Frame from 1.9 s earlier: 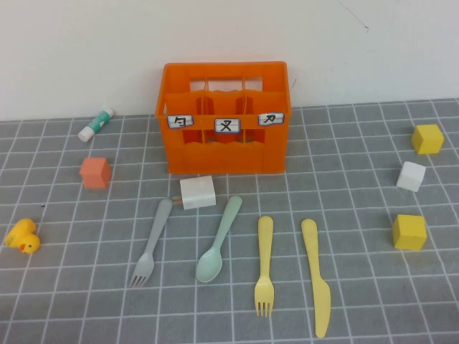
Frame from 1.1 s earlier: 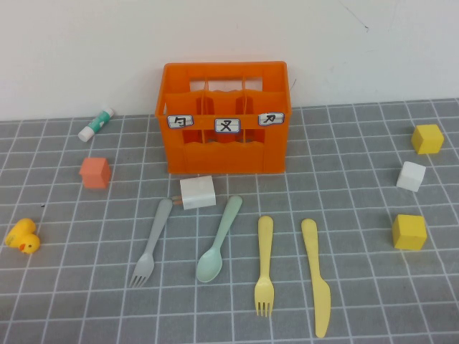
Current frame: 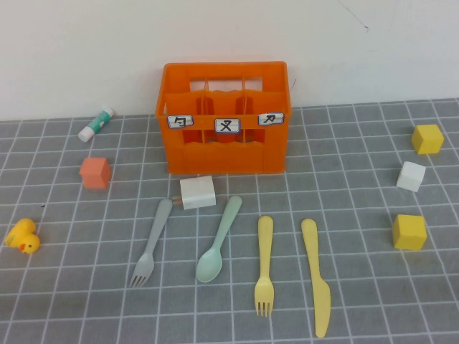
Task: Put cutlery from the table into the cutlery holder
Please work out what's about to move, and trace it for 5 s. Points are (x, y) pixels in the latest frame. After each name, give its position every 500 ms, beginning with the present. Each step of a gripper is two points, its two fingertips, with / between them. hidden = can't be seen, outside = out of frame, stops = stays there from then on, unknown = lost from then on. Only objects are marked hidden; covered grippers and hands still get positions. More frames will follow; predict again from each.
robot's left gripper: outside outside outside outside outside outside outside (39, 203)/(39, 203) (130, 187)/(130, 187) (151, 217)/(177, 223) (154, 233)/(179, 239)

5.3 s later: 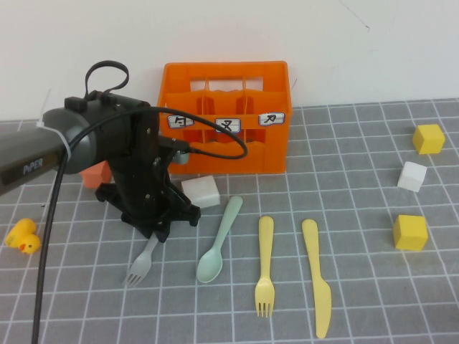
gray plastic fork: (151, 244) (146, 242) (144, 131) (199, 38) (205, 67) (211, 96) (217, 125) (217, 125) (217, 125) (217, 125) hidden
mint green spoon: (218, 243) (218, 243) (218, 243) (218, 243) (218, 243) (218, 243) (218, 243) (218, 243) (218, 243) (218, 243) (213, 226)
robot's left gripper: (160, 236)/(169, 239) (153, 236)/(162, 238) (153, 119)/(163, 121) (197, 8)/(207, 7) (227, 36)/(236, 37) (217, 50)/(249, 54) outside (188, 168)/(189, 168) (226, 227)/(240, 232) (220, 230)/(242, 237) (224, 231)/(232, 233)

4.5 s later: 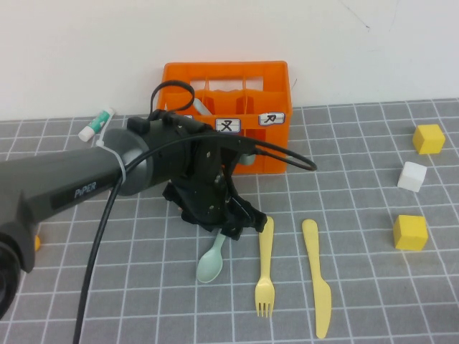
mint green spoon: (218, 243) (213, 226) (207, 210) (176, 41) (168, 32) (176, 53) (182, 79) (179, 117) stops
robot's left gripper: (220, 230)/(242, 237) (224, 231)/(232, 233) (221, 203)/(229, 206) (183, 2)/(194, 3) (160, 2)/(170, 3) (178, 43)/(187, 45) (177, 58)/(193, 61) (165, 27)/(185, 32) outside outside outside

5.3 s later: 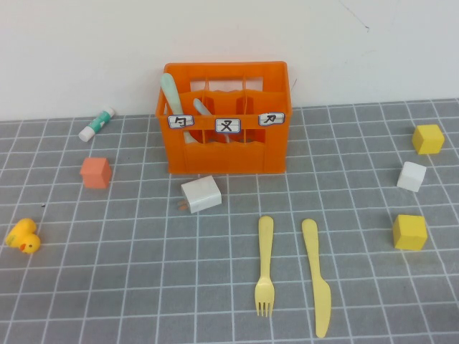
robot's right gripper: outside outside outside outside outside outside outside outside (347, 189)/(347, 189) (313, 235)/(313, 235) (307, 239)/(332, 225)

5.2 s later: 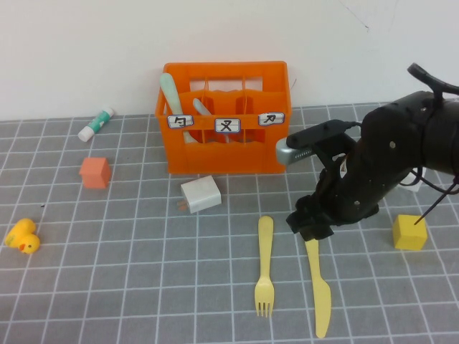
yellow plastic knife: (317, 279) (317, 279) (317, 279) (324, 281) (335, 280) (328, 257) (306, 205) (276, 81) (259, 34) (255, 53) (262, 87)
robot's right gripper: (303, 234)/(330, 221) (298, 260)/(324, 247) (301, 255)/(320, 245) (304, 257)/(320, 248) (311, 262)/(322, 253) (313, 261)/(320, 255) (283, 188)/(292, 182) (263, 20)/(275, 14) outside (248, 34)/(259, 29) (236, 55)/(262, 41)

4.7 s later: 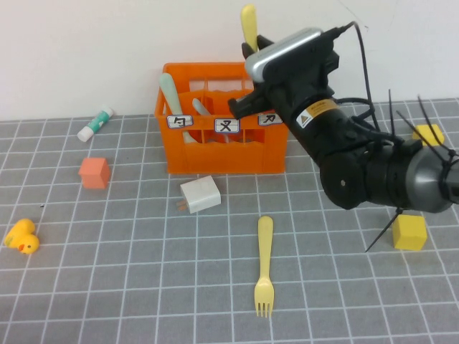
yellow plastic knife: (255, 65) (267, 101) (273, 106) stops
yellow plastic fork: (265, 268) (265, 268) (265, 268) (265, 268) (265, 268) (265, 268) (265, 268) (265, 268) (267, 269) (278, 273) (274, 284)
robot's right gripper: (245, 47)/(256, 42) (235, 24)/(265, 6) (294, 91)/(295, 90) (290, 250)/(290, 250) (250, 216)/(250, 216) (157, 180)/(157, 180) (276, 259)/(276, 259) (254, 229)/(272, 215) (256, 243)/(280, 233) (266, 257)/(288, 243) (256, 271)/(274, 254)

